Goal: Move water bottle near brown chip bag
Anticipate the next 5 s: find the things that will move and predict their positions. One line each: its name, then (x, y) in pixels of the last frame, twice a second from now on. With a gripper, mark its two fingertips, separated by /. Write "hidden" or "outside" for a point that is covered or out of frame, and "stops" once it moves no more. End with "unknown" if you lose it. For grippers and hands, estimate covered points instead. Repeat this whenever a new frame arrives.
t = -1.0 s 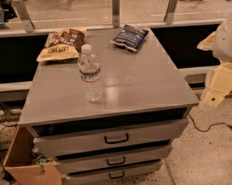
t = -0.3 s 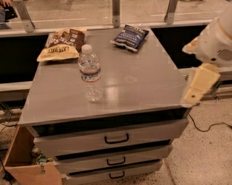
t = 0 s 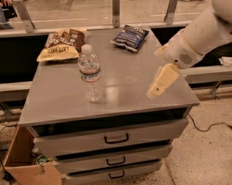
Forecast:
clear plastic water bottle: (90, 73) (90, 73) (90, 73) (88, 73) (87, 73) (87, 73) (85, 70) (81, 62) (77, 45) (77, 45) (80, 41)
robot gripper with yellow fingers: (150, 96)/(155, 53) (128, 90)/(135, 53) (107, 85)/(116, 53) (97, 85)/(105, 52) (89, 90)/(96, 55) (81, 96)/(88, 60) (74, 90)/(80, 65) (70, 78)/(74, 62) (67, 61)/(71, 45) (67, 60)/(71, 45) (70, 54)/(74, 41)

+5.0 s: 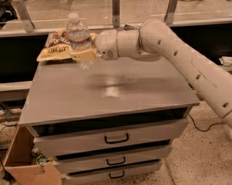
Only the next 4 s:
clear plastic water bottle: (80, 41) (86, 35) (89, 31) (88, 33) (86, 35) (85, 37) (83, 37) stops
robot gripper with yellow fingers: (70, 54)/(74, 41) (75, 45)/(80, 34) (79, 40)/(83, 30) (77, 42)/(82, 32) (76, 43)/(80, 35) (74, 44)/(79, 36) (71, 48)/(79, 36) (71, 52)/(84, 33) (76, 51)/(98, 27)

